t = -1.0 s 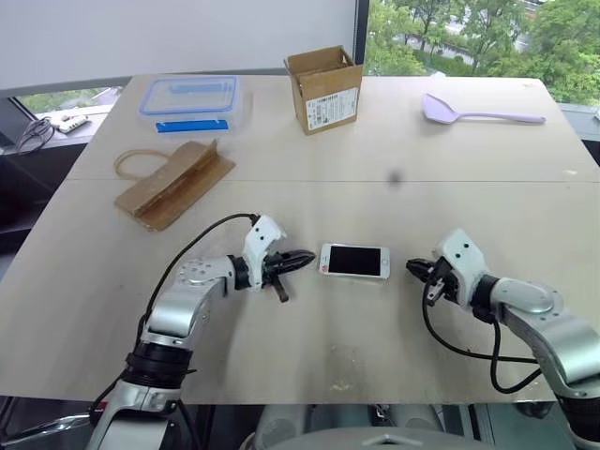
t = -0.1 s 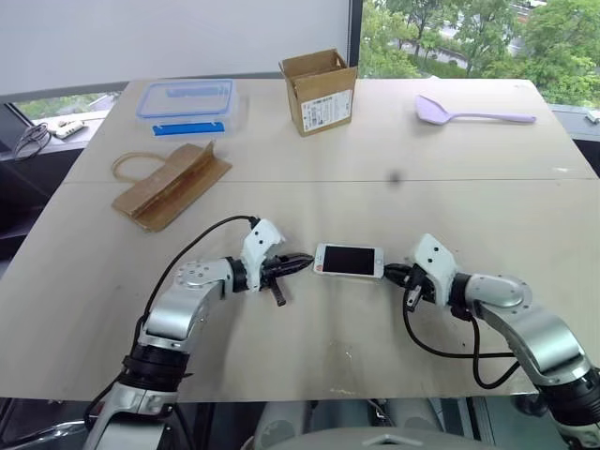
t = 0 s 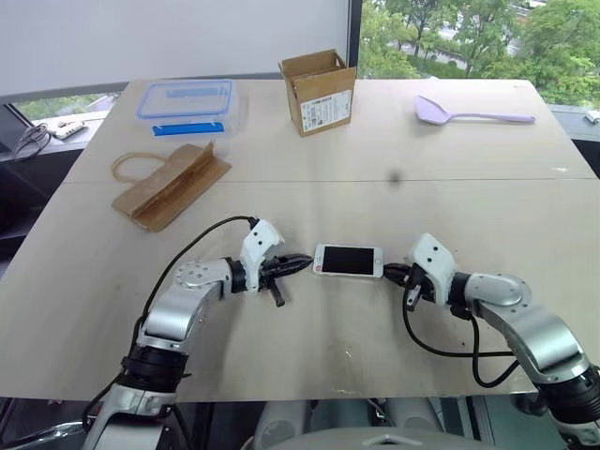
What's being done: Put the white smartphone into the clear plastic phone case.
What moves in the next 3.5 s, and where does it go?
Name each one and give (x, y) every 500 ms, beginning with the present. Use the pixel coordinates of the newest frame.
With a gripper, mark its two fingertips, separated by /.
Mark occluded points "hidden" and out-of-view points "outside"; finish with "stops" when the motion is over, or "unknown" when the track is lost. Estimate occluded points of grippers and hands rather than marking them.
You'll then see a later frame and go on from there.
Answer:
left gripper: (312, 258)/(311, 260) (307, 273)/(306, 275) (310, 271)/(309, 273) (324, 255)/(323, 258) (331, 250)/(329, 253) (330, 256)/(328, 259) (334, 259)/(332, 263) (337, 259)/(334, 264)
right gripper: (382, 269)/(382, 272) (383, 274)/(383, 277) (382, 272)/(382, 275) (370, 259)/(370, 263) (358, 252)/(358, 257) (356, 258)/(356, 262) (354, 265)/(355, 269) (354, 265)/(355, 269)

